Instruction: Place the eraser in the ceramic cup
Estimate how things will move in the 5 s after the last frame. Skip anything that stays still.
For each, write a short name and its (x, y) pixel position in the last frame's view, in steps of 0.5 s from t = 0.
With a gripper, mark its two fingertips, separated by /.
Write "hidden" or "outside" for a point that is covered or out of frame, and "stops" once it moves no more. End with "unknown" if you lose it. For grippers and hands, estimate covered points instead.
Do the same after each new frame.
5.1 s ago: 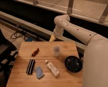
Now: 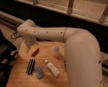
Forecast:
black striped eraser: (31, 67) (31, 66) (32, 66) (32, 66) (32, 65) (33, 65) (33, 64) (34, 64) (34, 64) (34, 63) (35, 63)
robot's right gripper: (28, 53)/(38, 45) (26, 58)/(37, 50) (26, 60)/(36, 53) (26, 62)/(36, 54) (25, 63)/(35, 55) (24, 64)/(35, 56) (25, 64)/(35, 57) (28, 66)/(38, 60) (31, 66)/(40, 61) (32, 65)/(38, 62) (33, 61)/(35, 60)

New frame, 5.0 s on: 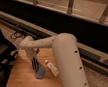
black striped eraser: (35, 63) (37, 61) (39, 58) (41, 56) (43, 54) (45, 51) (47, 49) (49, 47) (51, 45) (53, 42) (55, 40)
robot's right gripper: (33, 61)/(35, 60) (33, 57)/(35, 56) (35, 52)/(37, 51) (39, 47)/(41, 46) (44, 43)/(46, 42) (47, 40)/(49, 40) (49, 39)/(51, 39) (52, 39)/(53, 38) (53, 38)/(55, 38) (54, 39)/(56, 38) (55, 39)/(56, 38)

